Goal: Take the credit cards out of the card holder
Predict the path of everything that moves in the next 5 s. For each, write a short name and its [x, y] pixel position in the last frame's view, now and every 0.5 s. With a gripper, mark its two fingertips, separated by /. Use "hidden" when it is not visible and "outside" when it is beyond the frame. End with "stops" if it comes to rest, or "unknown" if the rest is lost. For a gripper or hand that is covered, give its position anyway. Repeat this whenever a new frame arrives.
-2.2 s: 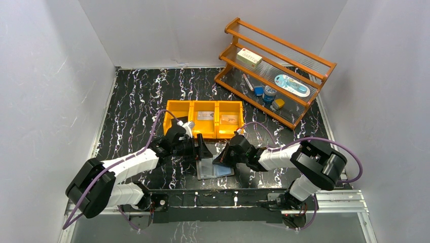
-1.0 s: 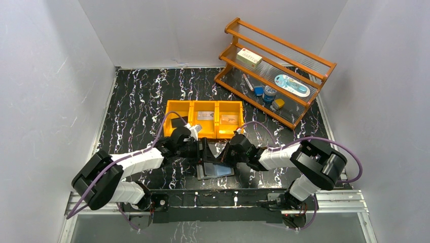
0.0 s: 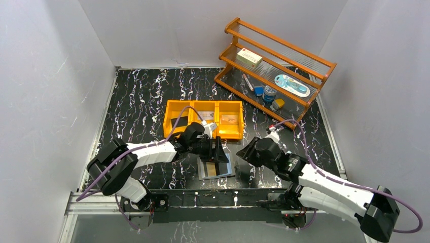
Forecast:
robot's left gripper: [220, 161]/[228, 161] [207, 155]/[218, 155] [199, 156]/[211, 155] [200, 155]/[212, 154] [205, 155]/[217, 153] [210, 157]/[221, 155] [206, 156]/[215, 154] [205, 163]/[213, 162] stops
robot's right gripper: [238, 153]/[243, 156] [238, 158]/[244, 161] [227, 160]/[233, 161] [224, 161]/[229, 162] [227, 162]/[231, 163] [227, 162]/[231, 163] [219, 157]/[223, 158] [214, 165]/[217, 166] [214, 167]/[215, 167] [214, 168]/[214, 168] [218, 167]/[218, 167]

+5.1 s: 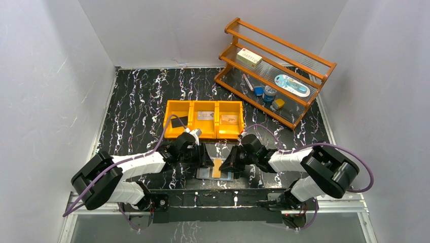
gold card with dark stripe: [217, 168] [216, 168] [218, 167] [220, 163] [225, 147] [233, 126] [230, 121] hidden hidden hidden hidden
robot's left gripper: [208, 165]/[213, 164] [208, 165]/[213, 165] [208, 165]/[213, 164] [208, 164]/[213, 164] [199, 154]/[214, 153] [182, 144]/[200, 141] [175, 148]/[193, 145] [173, 152]/[191, 148] stops
robot's right gripper: [220, 168]/[221, 169] [217, 167]/[217, 167] [218, 166]/[218, 166] [223, 163]/[223, 163] [227, 145]/[227, 145] [237, 124]/[237, 124] [234, 116]/[234, 116] [231, 116]/[231, 116] [229, 122]/[231, 119] [227, 120]/[230, 117] [227, 125]/[230, 125]

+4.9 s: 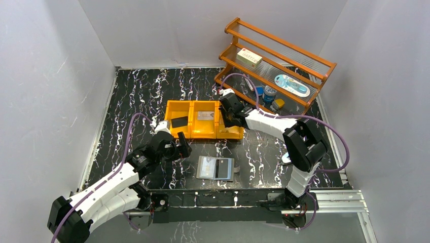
robot's left gripper: [173, 153]/[191, 148] [172, 152]/[191, 148] [172, 154]/[190, 149] [172, 154]/[190, 149] [172, 154]/[190, 149] [172, 154]/[190, 149] [179, 152]/[196, 148] [187, 152]/[202, 149] [197, 156]/[210, 155] [207, 159]/[216, 158] [210, 164]/[218, 163]
robot's right gripper: [226, 123]/[229, 122] [228, 126]/[231, 126] [227, 126]/[229, 127] [228, 123]/[230, 123] [226, 118]/[232, 118] [224, 120]/[232, 121] [222, 130]/[230, 131] [222, 155]/[227, 156] [226, 167]/[230, 168] stops

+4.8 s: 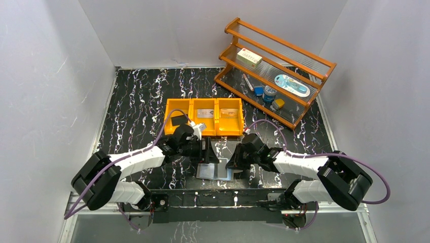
dark grey card with black stripe: [220, 168] [220, 168] [220, 168] [219, 167] [218, 167] [216, 165] [214, 162] [212, 159] [209, 155] [199, 143] [189, 131]
robot's left gripper: [209, 162]/[219, 161] [211, 164]/[218, 163] [214, 166]/[218, 165] [215, 168]/[216, 168] [214, 167]/[215, 167] [211, 166]/[212, 166] [212, 165]/[216, 165] [216, 164]/[218, 164] [213, 162]/[214, 162] [207, 147]/[208, 148] [193, 137]/[193, 138]
robot's right gripper: [227, 165]/[229, 166] [226, 165]/[227, 165] [226, 165]/[227, 165] [227, 164]/[229, 165] [225, 162]/[227, 163] [223, 163]/[225, 164] [223, 163]/[225, 164] [222, 163]/[223, 164] [222, 163]/[224, 164] [222, 157]/[225, 157] [224, 156]/[227, 156]

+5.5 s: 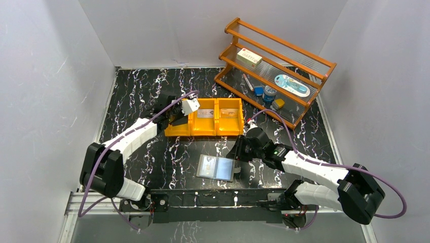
robot's left gripper: [174, 111]/[175, 112] [177, 112]/[178, 113] [177, 114]/[179, 118] [173, 112]/[180, 123] [180, 108]/[182, 108] [180, 121]/[182, 120] [178, 128]/[179, 128] [177, 127]/[178, 126] [178, 126]/[179, 126] [179, 120]/[181, 120] [184, 119]/[188, 118]
robot's right gripper: [227, 156]/[230, 157] [227, 158]/[231, 159] [227, 159]/[230, 160] [226, 160]/[230, 161] [226, 161]/[229, 161] [226, 160]/[229, 161] [222, 151]/[227, 151] [214, 122]/[226, 123] [215, 127]/[224, 127] [217, 130]/[223, 130] [218, 130]/[224, 129]

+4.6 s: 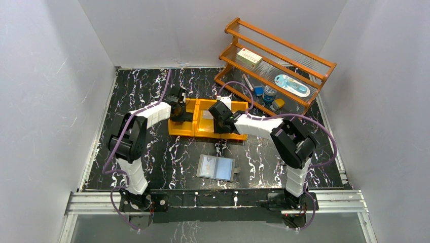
robot's left gripper: [180, 120]/[182, 120] [185, 118]/[189, 118] [184, 122]/[190, 121] [177, 119]/[187, 117] [177, 139]/[187, 137] [163, 140]/[179, 136] [158, 143]/[175, 139] [159, 144]/[176, 140] [166, 146]/[182, 141] [160, 145]/[177, 140] [160, 147]/[176, 141]
robot's right gripper: [217, 130]/[223, 130] [218, 130]/[224, 129] [217, 131]/[225, 130] [212, 120]/[225, 118] [216, 146]/[228, 145] [202, 162]/[217, 161] [204, 163]/[216, 163] [209, 163]/[210, 163] [206, 163]/[209, 163] [194, 166]/[208, 164] [196, 168]/[208, 166]

